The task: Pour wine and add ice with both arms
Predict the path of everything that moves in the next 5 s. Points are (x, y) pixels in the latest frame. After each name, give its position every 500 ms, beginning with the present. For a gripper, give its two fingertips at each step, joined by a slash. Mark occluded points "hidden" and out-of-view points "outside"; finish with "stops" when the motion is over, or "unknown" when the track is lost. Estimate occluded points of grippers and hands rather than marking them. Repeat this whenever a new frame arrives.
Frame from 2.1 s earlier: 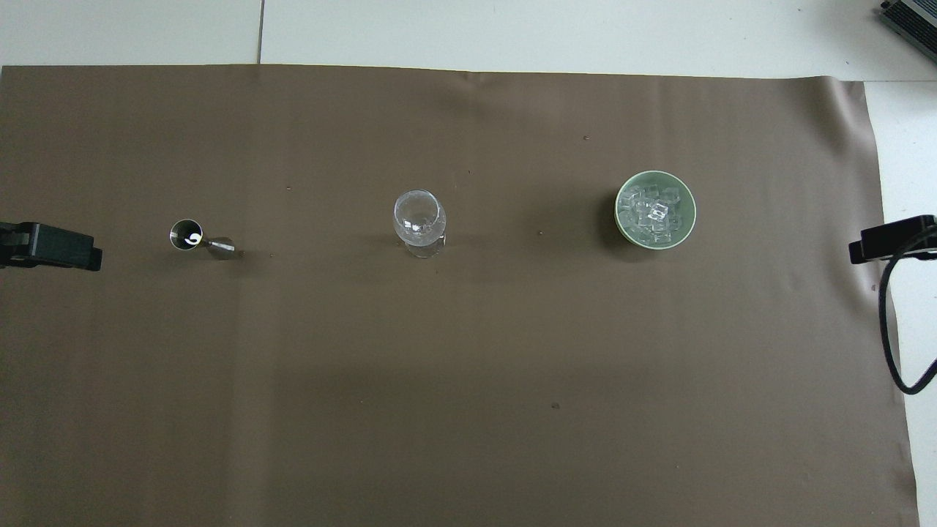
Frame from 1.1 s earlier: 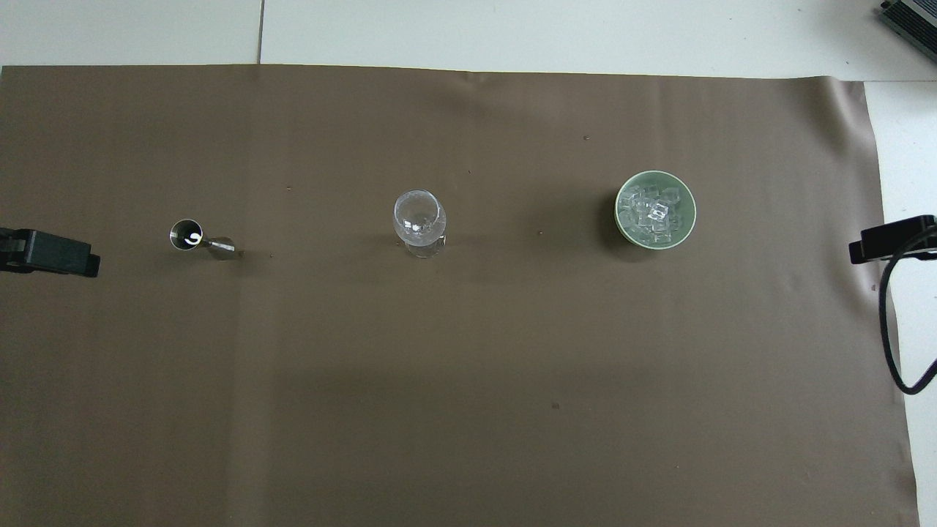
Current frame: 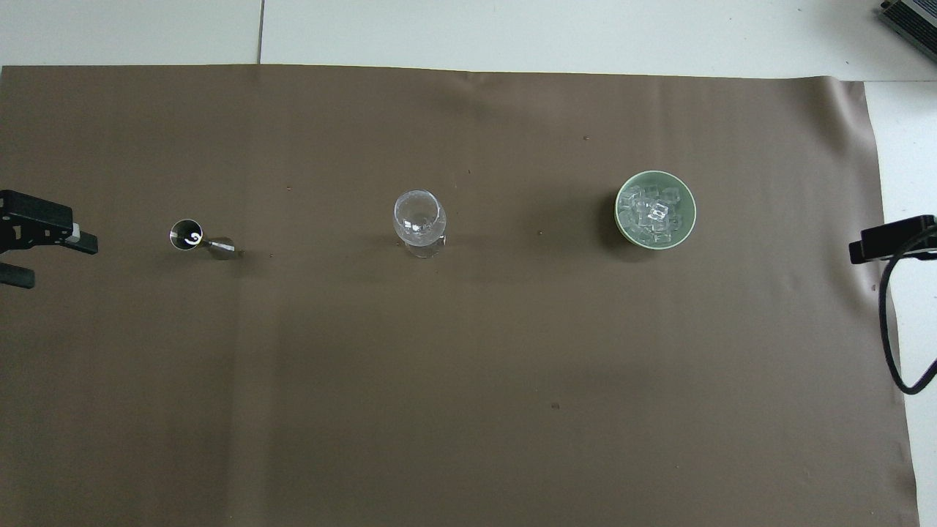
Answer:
robot's left gripper: (86, 244)/(26, 276) (94, 235)/(50, 288) (119, 233)/(91, 292) (130, 222)/(111, 281) (141, 228)/(128, 285) (166, 229)/(158, 282) (181, 225)/(179, 277) (198, 222)/(199, 273) (205, 221)/(206, 270) (211, 232)/(212, 258) (213, 238)/(214, 250)

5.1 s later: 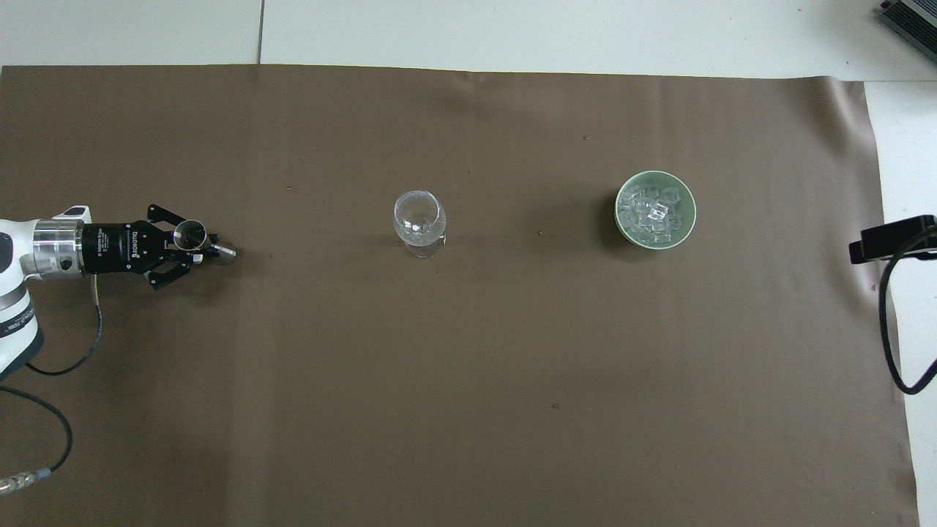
steel jigger: (204, 242) (214, 233) (235, 219) (263, 209) (298, 199) (336, 193) (364, 191) (379, 191) (389, 190) (392, 186) (391, 182)
robot's left gripper: (214, 238)/(215, 249) (227, 231)/(227, 242) (246, 213)/(246, 226) (275, 206)/(275, 220) (304, 196)/(305, 210) (349, 194)/(351, 208) (366, 192)/(367, 206) (376, 187)/(377, 202) (375, 184)/(377, 198) (381, 177)/(383, 192) (375, 169)/(378, 183)

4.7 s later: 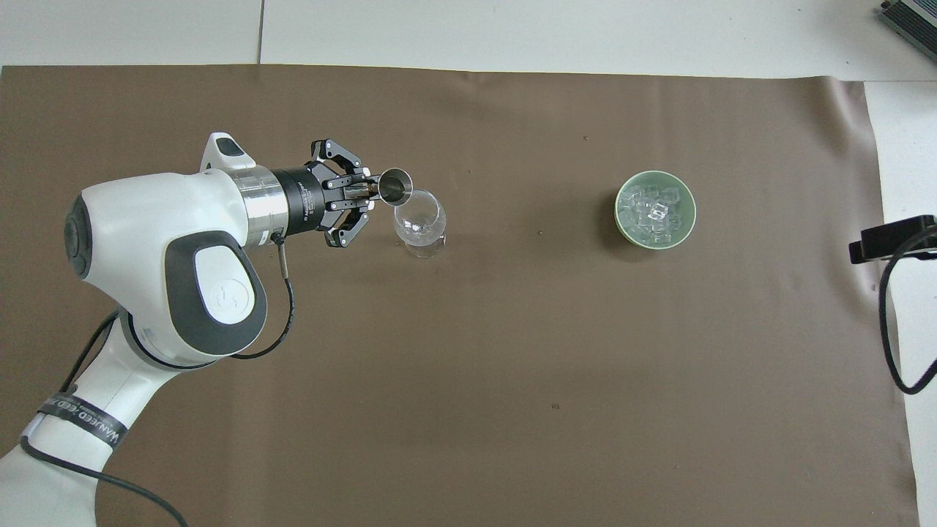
robot's left gripper: (378, 175)/(380, 189) (374, 166)/(376, 180) (376, 167)/(377, 181) (376, 166)/(376, 180) (373, 160)/(373, 173) stops

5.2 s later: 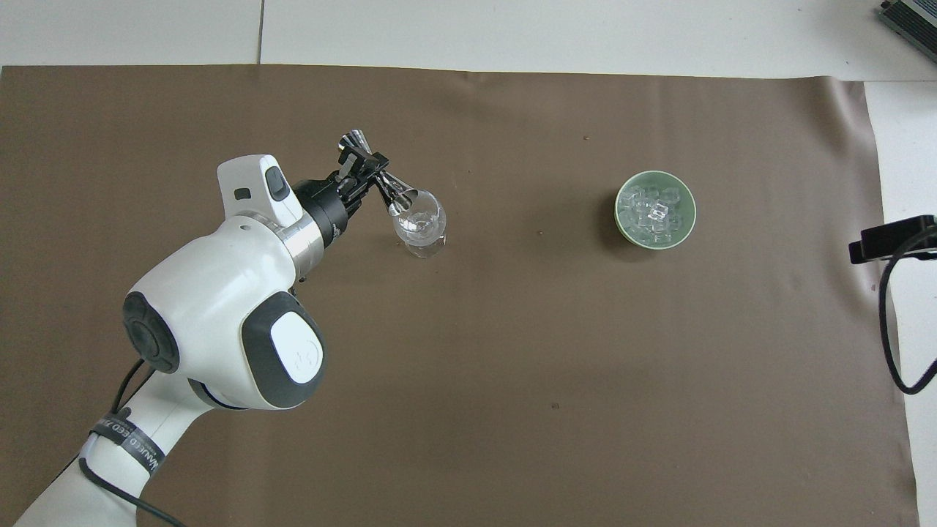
steel jigger: (381, 174) (379, 173) (378, 170) (382, 172) (384, 173) (384, 174) (379, 184) (353, 210) (325, 237) (301, 245) (271, 239)
robot's left gripper: (379, 155)/(375, 166) (380, 156)/(375, 166) (379, 153)/(373, 163) (384, 156)/(378, 166) (384, 156)/(379, 166) (384, 156)/(378, 166) (379, 165)/(374, 176) (349, 189)/(346, 203) (320, 222)/(319, 237) (308, 243)/(307, 257) (280, 237)/(280, 250)
robot's right gripper: outside/(857, 253) outside/(857, 253) outside/(857, 253) outside/(857, 253) outside/(857, 253) outside/(857, 253) outside/(857, 253) outside/(861, 253) (934, 240)/(852, 242) (841, 226)/(769, 223) (778, 231)/(717, 219)

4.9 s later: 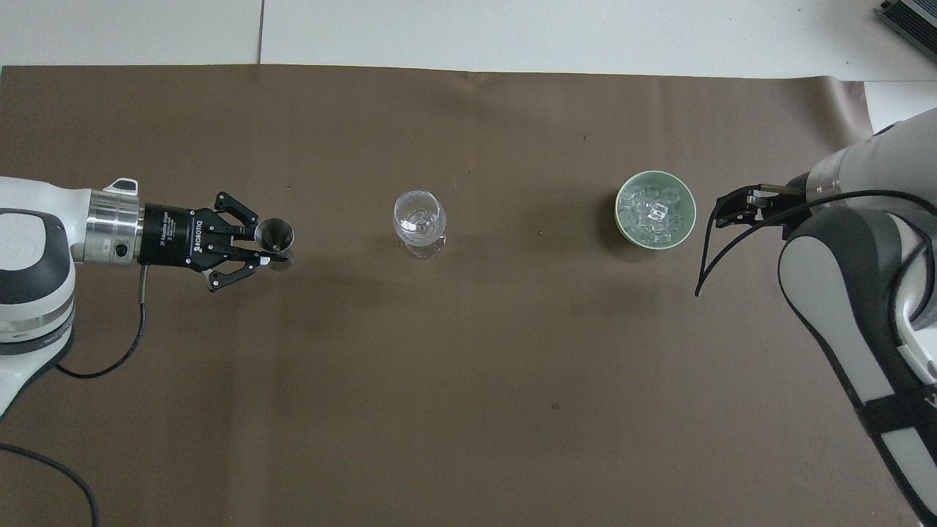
steel jigger: (275, 242) (242, 224) (214, 209) (197, 205) (197, 208) (199, 213) (201, 218) (201, 218) (201, 223) stops
robot's left gripper: (283, 239)/(283, 253) (258, 227)/(258, 240) (223, 209)/(223, 220) (207, 203)/(207, 214) (209, 207)/(210, 218) (210, 212)/(211, 223) (211, 217)/(211, 227) (212, 216)/(212, 227) (211, 213)/(212, 232) (204, 208)/(205, 253) (191, 208)/(186, 259)
robot's right gripper: (780, 232)/(719, 221) (741, 225)/(684, 211) (704, 218)/(653, 204) (688, 220)/(637, 205) (682, 220)/(639, 207) (675, 218)/(637, 207) (670, 217)/(638, 207) (660, 215)/(646, 211) (663, 204)/(650, 200) (607, 171)/(592, 169) (503, 199)/(485, 200)

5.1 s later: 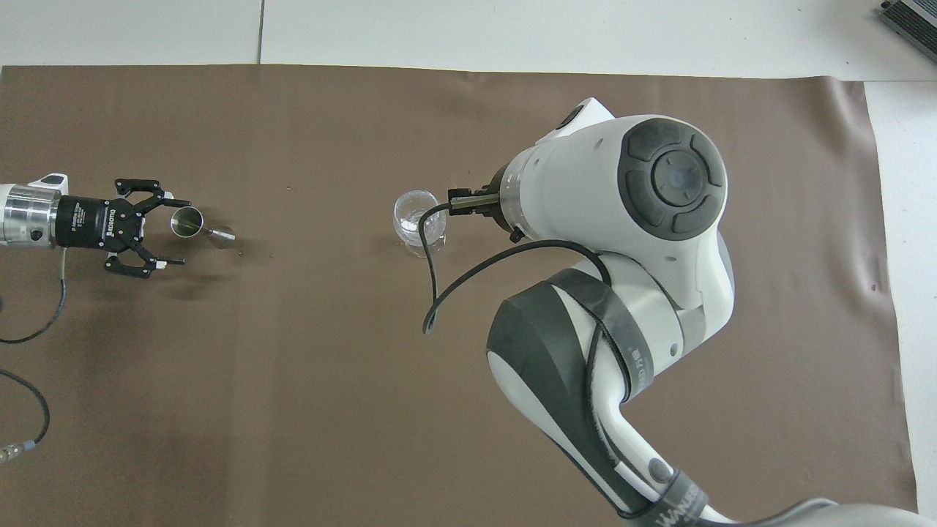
robot's left gripper: (186, 206)/(181, 258) (142, 182)/(132, 238) (106, 155)/(91, 215) (68, 133)/(41, 195) (65, 127)/(26, 181) (63, 137)/(4, 174) (95, 145)/(20, 156) (108, 156)/(20, 156) (102, 219)/(14, 216) (105, 226)/(18, 225) (107, 228)/(22, 227)
robot's right gripper: (490, 201)/(472, 202) (423, 211)/(405, 214) (431, 207)/(413, 209) (429, 212)/(413, 214) (429, 212)/(413, 214) (428, 206)/(411, 208) (426, 206)/(410, 207) (426, 206)/(410, 208) (427, 206)/(409, 208) (428, 206)/(407, 208) (433, 202)/(412, 205)

